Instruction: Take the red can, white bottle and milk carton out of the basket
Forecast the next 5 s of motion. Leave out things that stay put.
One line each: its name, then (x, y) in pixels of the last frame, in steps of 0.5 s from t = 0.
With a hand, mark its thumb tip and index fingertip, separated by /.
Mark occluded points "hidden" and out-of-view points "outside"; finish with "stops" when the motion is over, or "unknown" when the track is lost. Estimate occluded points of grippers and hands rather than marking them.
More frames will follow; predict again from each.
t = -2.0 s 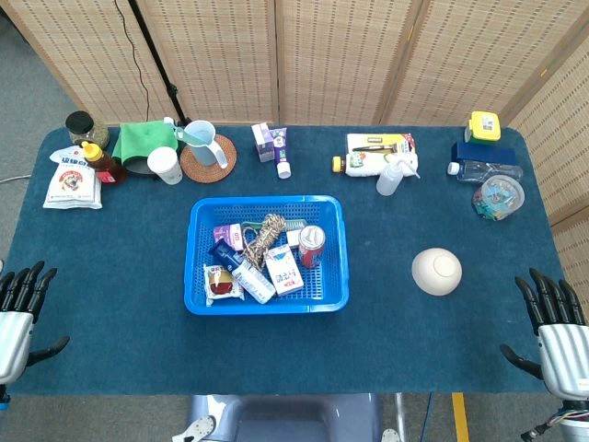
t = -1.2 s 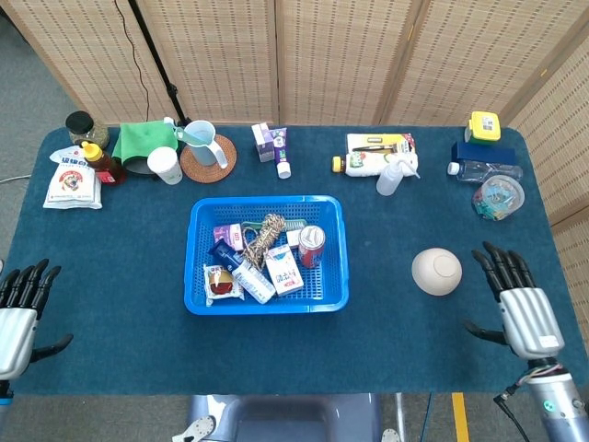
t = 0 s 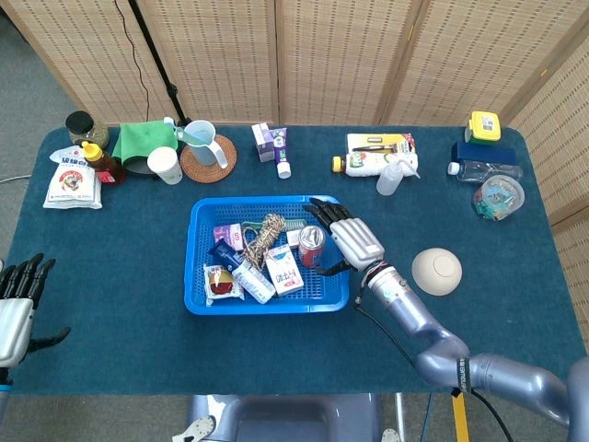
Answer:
red can: (311, 247) (311, 247) (313, 248) (306, 242) (366, 178) (397, 202) (374, 224) stops
left robot hand: (69, 329)/(54, 260) (67, 327)/(52, 258) (68, 326)/(52, 258) (67, 326)/(52, 258) (70, 329)/(54, 260) (71, 330)/(56, 261) (72, 329)/(57, 261) (83, 321)/(74, 252) (126, 295)/(139, 223) (182, 292)/(217, 233) (223, 279)/(256, 235)
right robot hand: (316, 270)/(305, 207) (312, 263)/(300, 212) (306, 257)/(302, 227) (302, 252)/(297, 223) (362, 193)/(362, 157) (390, 214)/(391, 181) (386, 234)/(384, 169) (412, 254)/(412, 186) (482, 308)/(493, 240) (493, 326)/(509, 261) (502, 322)/(521, 256)

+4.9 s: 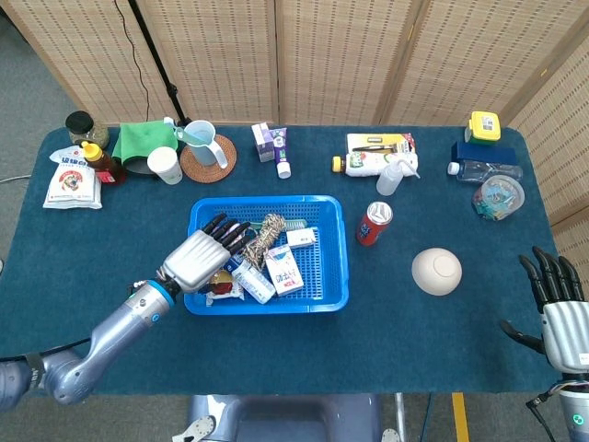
white bottle with blue cap: (243, 272) (243, 272) (243, 272) (243, 272) (246, 269) (257, 250) (185, 203) (115, 198) (147, 215) (180, 210) (182, 208)
left robot hand: (221, 279)/(254, 235) (233, 279)/(263, 236) (236, 276)/(264, 234) (236, 274)/(266, 232) (236, 269)/(255, 239) (236, 256)/(259, 224) (167, 222)/(188, 179) (106, 215)/(114, 179) (132, 219)/(139, 166) (167, 230)/(181, 176) (223, 255)/(256, 211)
right robot hand: (502, 323)/(520, 257) (505, 319)/(527, 253) (505, 316)/(530, 251) (511, 313)/(540, 248) (515, 312)/(545, 246) (515, 312)/(547, 245) (511, 315)/(539, 249) (501, 320)/(524, 253) (499, 320)/(520, 253) (504, 317)/(529, 250) (513, 313)/(544, 246)

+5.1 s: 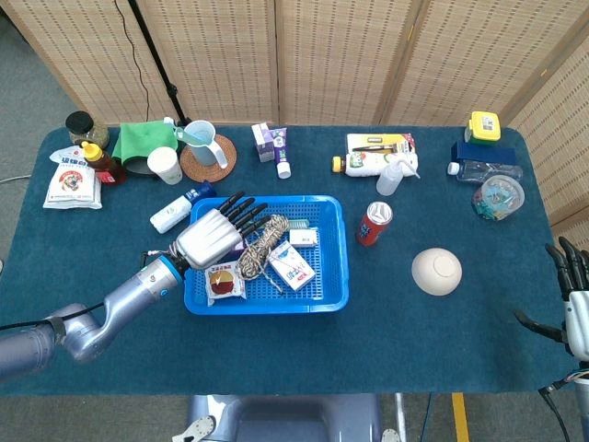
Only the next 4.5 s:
white milk carton: (291, 265) (291, 265) (291, 265) (291, 265) (289, 268) (287, 265) (257, 254) (183, 250) (156, 261) (158, 273)
left robot hand: (234, 260)/(271, 218) (261, 268)/(288, 232) (282, 280)/(310, 247) (286, 285)/(321, 251) (283, 287)/(319, 258) (281, 281)/(311, 255) (252, 270)/(277, 239) (179, 267)/(196, 231) (145, 277)/(161, 229) (116, 286)/(119, 227)
right robot hand: (514, 312)/(547, 245) (518, 310)/(549, 243) (523, 307)/(557, 240) (525, 306)/(561, 240) (525, 306)/(560, 240) (523, 307)/(558, 241) (518, 309)/(552, 243) (510, 315)/(539, 247) (505, 317)/(532, 249) (504, 319)/(530, 251)

